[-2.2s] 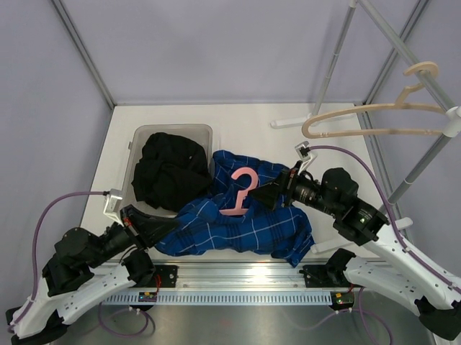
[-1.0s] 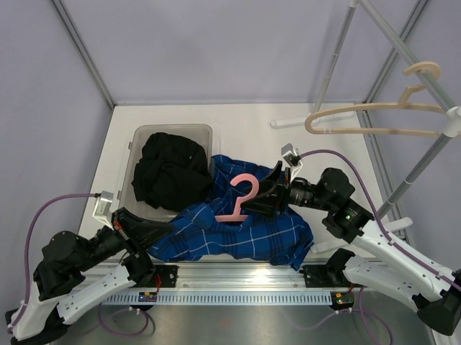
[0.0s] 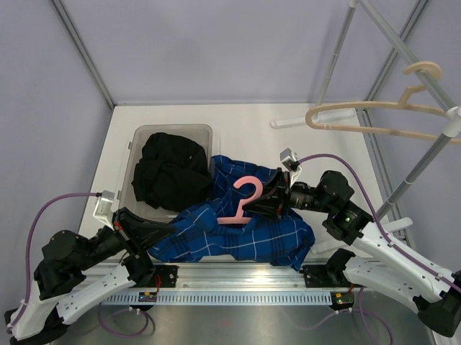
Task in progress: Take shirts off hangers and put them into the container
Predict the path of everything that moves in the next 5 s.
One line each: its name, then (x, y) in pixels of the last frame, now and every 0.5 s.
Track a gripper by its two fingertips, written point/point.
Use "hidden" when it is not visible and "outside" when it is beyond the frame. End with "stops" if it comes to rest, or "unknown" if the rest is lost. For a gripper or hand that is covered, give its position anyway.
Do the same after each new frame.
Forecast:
blue plaid shirt: (237, 219) (240, 219) (243, 220) (246, 220) (251, 218) (251, 222) (268, 229) (276, 232) (277, 237) (279, 240) (273, 238)
pink hanger: (235, 217) (240, 218) (245, 218) (251, 218) (263, 216) (278, 222) (289, 216) (290, 204) (286, 217) (287, 234) (268, 218)
robot's left gripper: (173, 227)/(173, 227) (176, 225)/(177, 225) (177, 220)/(178, 225) (179, 218)/(184, 222) (181, 220)/(181, 220) (159, 207)/(159, 207) (187, 205)/(187, 205) (206, 213)/(206, 213) (208, 205)/(216, 214) (203, 205)/(209, 219) (204, 222)/(204, 222)
robot's right gripper: (243, 207)/(245, 198) (243, 205)/(244, 199) (244, 204)/(244, 203) (254, 204)/(254, 203) (270, 197)/(270, 196) (290, 202)/(290, 201) (321, 206)/(321, 205) (319, 187)/(319, 186) (302, 194)/(303, 193) (300, 221)/(300, 219) (300, 225)/(306, 208)

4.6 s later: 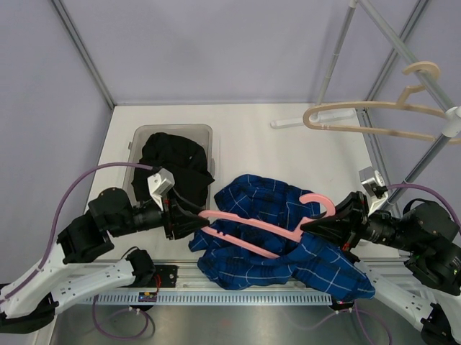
blue plaid shirt: (279, 241) (271, 237) (266, 235) stops
pink hanger: (288, 239) (260, 210) (211, 179) (245, 174) (303, 176) (354, 167) (380, 155) (380, 146) (379, 137) (380, 129) (379, 127)
robot's left gripper: (207, 212)/(210, 220) (195, 219)/(195, 220) (124, 210)/(125, 210) (202, 189)/(202, 189) (245, 178)/(245, 179) (301, 158)/(301, 159) (330, 144)/(331, 144) (340, 121)/(341, 122) (323, 128)/(323, 129) (326, 116)/(327, 117) (329, 115)/(329, 116)
robot's right gripper: (301, 223)/(302, 222) (299, 226)/(310, 205) (302, 230)/(315, 211) (338, 240)/(338, 240) (335, 253)/(335, 253) (343, 269)/(343, 269) (356, 282)/(356, 282) (356, 286)/(356, 286) stops

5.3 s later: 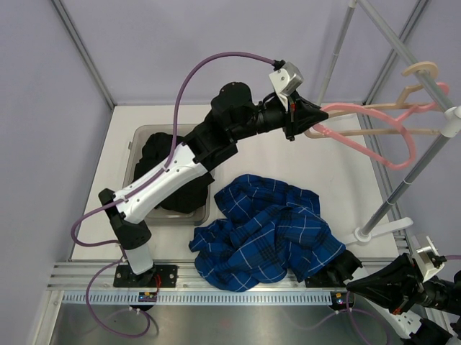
blue plaid shirt: (265, 234) (265, 234) (265, 234) (264, 234) (264, 234) (264, 232) (265, 226) (262, 213) (172, 148) (121, 111) (125, 96)
pink hanger: (378, 127) (382, 115) (367, 124) (392, 130) (373, 126) (371, 126) (367, 125) (384, 128) (382, 125) (385, 125) (376, 125)
robot's left gripper: (327, 112)/(327, 113) (323, 97)/(324, 98) (303, 113)/(304, 114) (246, 144)/(262, 160) (244, 204)/(263, 226) (246, 235)/(266, 256) (240, 218)/(260, 231) (248, 213)/(248, 213) (126, 99)/(126, 99) (65, 19)/(65, 19) outside
robot's right gripper: (348, 284)/(348, 284) (346, 283)/(346, 283) (346, 283)/(346, 283) (330, 276)/(331, 256) (326, 274)/(328, 248) (331, 279)/(332, 252) (337, 283)/(337, 255) (342, 285)/(343, 257) (337, 281)/(338, 254) (318, 273)/(319, 247) (298, 258)/(299, 237)

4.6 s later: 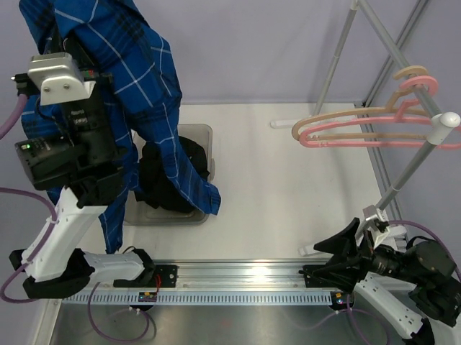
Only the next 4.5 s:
blue plaid shirt: (115, 106) (126, 94) (149, 110) (168, 132) (177, 141) (182, 143) (184, 148) (176, 162) (175, 174) (179, 172)
pink hanger: (386, 125) (375, 125) (382, 125) (383, 125) (376, 124) (378, 124) (381, 124) (385, 124) (381, 124) (386, 124)
robot's left gripper: (63, 12)/(63, 12) outside (107, 16)/(107, 16) (142, 67)/(142, 67) (183, 101)/(183, 101) (202, 88)/(202, 88) (176, 111)/(176, 111) (139, 146)/(139, 146) (156, 184)/(156, 183) (144, 186)/(159, 167)
robot's right gripper: (314, 271)/(314, 246) (298, 258)/(299, 236) (308, 263)/(306, 239) (320, 275)/(315, 247) (326, 280)/(320, 251) (326, 280)/(321, 251) (326, 280)/(321, 251) (325, 279)/(320, 251) (327, 280)/(322, 251) (330, 281)/(325, 252)

